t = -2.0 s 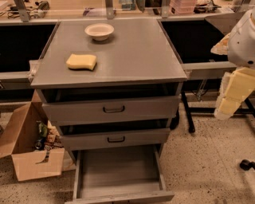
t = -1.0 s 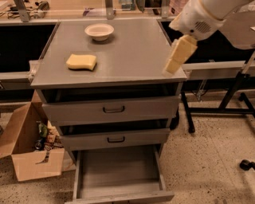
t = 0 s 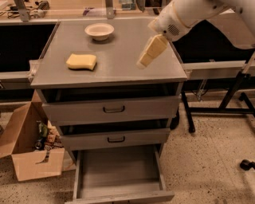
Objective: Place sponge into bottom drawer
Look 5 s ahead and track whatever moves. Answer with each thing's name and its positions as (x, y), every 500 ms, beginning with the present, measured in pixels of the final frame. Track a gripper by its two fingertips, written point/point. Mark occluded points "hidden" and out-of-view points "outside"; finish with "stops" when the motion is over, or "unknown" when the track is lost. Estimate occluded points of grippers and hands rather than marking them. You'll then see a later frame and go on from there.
robot gripper with yellow fingers: (138, 63)/(141, 67) (110, 59)/(112, 63) (88, 55)/(90, 59) (85, 58)/(87, 62) (79, 63)/(81, 67) (79, 67)/(81, 70) (81, 69)/(82, 72) (86, 59)/(83, 70) (85, 57)/(84, 67) (84, 53)/(83, 64) (84, 53)/(83, 65)

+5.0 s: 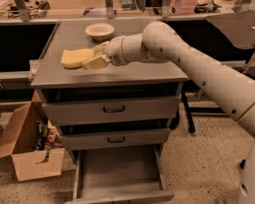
yellow sponge: (78, 59) (80, 76) (82, 93) (83, 105) (82, 107) (87, 133) (92, 153) (94, 150) (100, 151) (109, 157) (115, 161)
robot gripper with yellow fingers: (84, 53)/(83, 65) (87, 70)/(85, 83) (89, 86)/(87, 101) (90, 98)/(89, 114) (90, 100)/(88, 116) (94, 127)/(92, 141) (98, 149)/(94, 161) (100, 146)/(96, 158) (107, 148)/(102, 160) (115, 154)/(109, 164) (120, 159)/(114, 168)

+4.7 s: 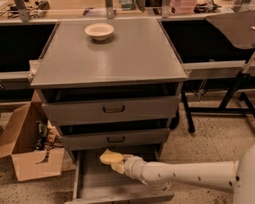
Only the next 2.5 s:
yellow sponge: (112, 158) (116, 162) (116, 171) (115, 179) stops
robot gripper with yellow fingers: (118, 156)/(112, 165) (121, 161)/(115, 169) (121, 169)/(115, 177) (119, 178)/(114, 186) stops

